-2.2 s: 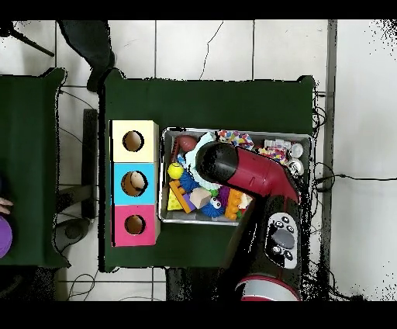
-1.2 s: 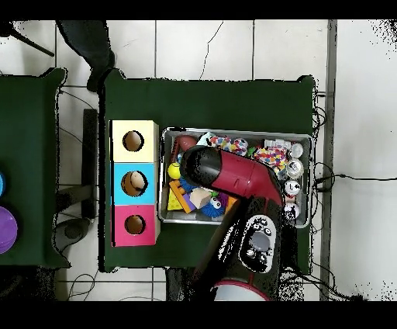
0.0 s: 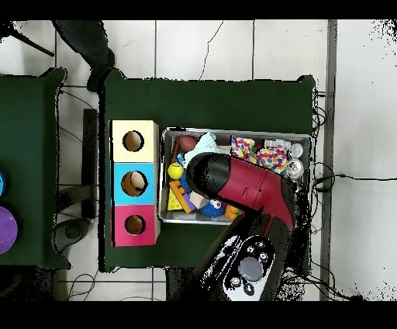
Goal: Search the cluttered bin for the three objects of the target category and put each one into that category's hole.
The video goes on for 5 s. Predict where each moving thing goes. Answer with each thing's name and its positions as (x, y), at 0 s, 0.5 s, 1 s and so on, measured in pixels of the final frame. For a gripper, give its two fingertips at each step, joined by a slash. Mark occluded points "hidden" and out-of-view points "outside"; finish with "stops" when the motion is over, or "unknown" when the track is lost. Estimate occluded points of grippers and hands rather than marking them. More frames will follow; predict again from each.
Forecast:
polka-dot wrapping paper: (239, 155) (239, 156) (239, 156) (239, 156) (239, 156) (239, 156) (239, 156) (238, 155) (233, 158) (231, 154) (231, 148)
crumpled polka-dot paper: (271, 160) (271, 160) (271, 160) (271, 160) (271, 160) (271, 161) (271, 161) (264, 163) (248, 168) (237, 168) (226, 168)
gripper: (238, 172)/(247, 182) (257, 168)/(267, 178) (292, 157)/(302, 167) (302, 148)/(312, 158) (291, 153)/(300, 162) (285, 159)/(294, 168) (286, 162)/(295, 171) (277, 158)/(284, 167) (253, 179)/(260, 189) (236, 178)/(244, 188) (237, 167)/(246, 176)

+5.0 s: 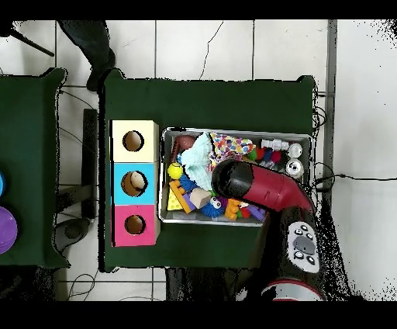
polka-dot wrapping paper: (231, 148) (230, 153) (239, 155) (241, 155) (241, 155) (241, 155) (245, 148) (251, 137) stops
crumpled polka-dot paper: (226, 168) hidden hidden hidden (236, 169) (237, 169) (240, 168) (244, 168) (243, 168) (241, 167) (236, 166)
gripper: (232, 172)/(242, 180) (220, 205)/(231, 214) (230, 201)/(240, 211) (250, 181)/(260, 190) (264, 161)/(275, 169) (275, 159)/(285, 166) (281, 168)/(291, 176) (284, 167)/(292, 175) (281, 164)/(288, 172) (271, 168)/(278, 177) (259, 164)/(268, 173)

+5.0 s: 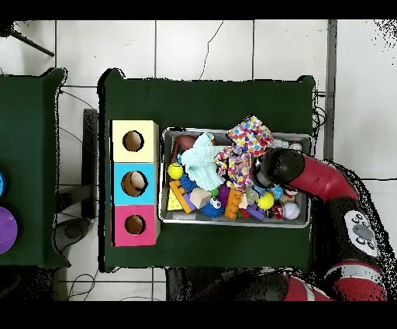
polka-dot wrapping paper: (250, 135) (251, 130) (250, 121) stops
gripper: (262, 167)/(270, 176) (259, 146)/(269, 153) (262, 136)/(272, 142) (265, 144)/(276, 150) (274, 161)/(284, 168) (288, 171)/(297, 179) (284, 171)/(293, 179) (278, 175)/(287, 183) (280, 180)/(289, 187) stops

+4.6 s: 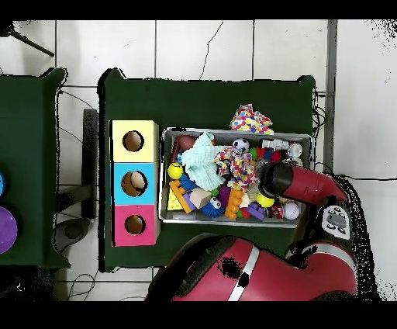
silver can: (294, 168) (294, 168) (294, 168) (294, 168) hidden hidden hidden hidden hidden (293, 175) (293, 180)
gripper: (280, 177)/(289, 185) (282, 181)/(291, 189) (289, 188)/(298, 195) (291, 186)/(300, 193) (293, 182)/(301, 189) (296, 185)/(300, 189) (296, 183)/(300, 187) (296, 174)/(300, 179) (295, 165)/(299, 169) (289, 155)/(293, 160) (270, 153)/(274, 158)

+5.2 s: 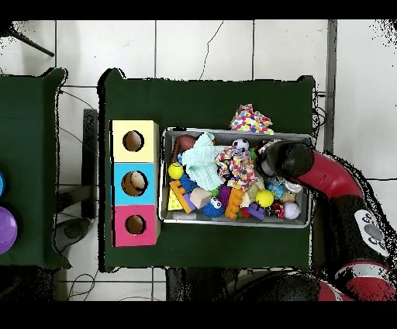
silver can: (293, 183) (293, 184) (293, 184) (294, 188) (293, 194) stops
gripper: (264, 154)/(267, 159) (259, 157)/(263, 161) (258, 163)/(262, 167) (276, 162)/(281, 166) (293, 162)/(298, 165) (293, 161)/(299, 165) (293, 160)/(302, 168) (300, 158)/(310, 166) (316, 159)/(326, 169) (312, 153)/(321, 163) (294, 151)/(302, 161)

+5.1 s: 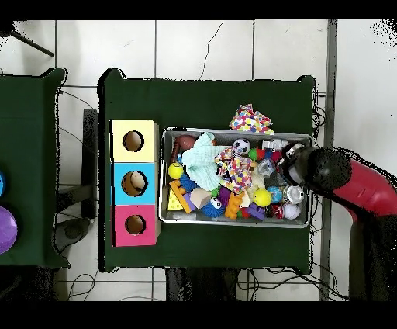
gripper: (289, 151)/(298, 161) (277, 148)/(285, 157) (265, 148)/(274, 156) (259, 149)/(267, 156) (258, 148)/(267, 155) (262, 149)/(272, 155) (273, 152)/(277, 154) (285, 155)/(285, 155) (303, 159)/(303, 159) (316, 156)/(316, 156) (310, 157)/(310, 157)

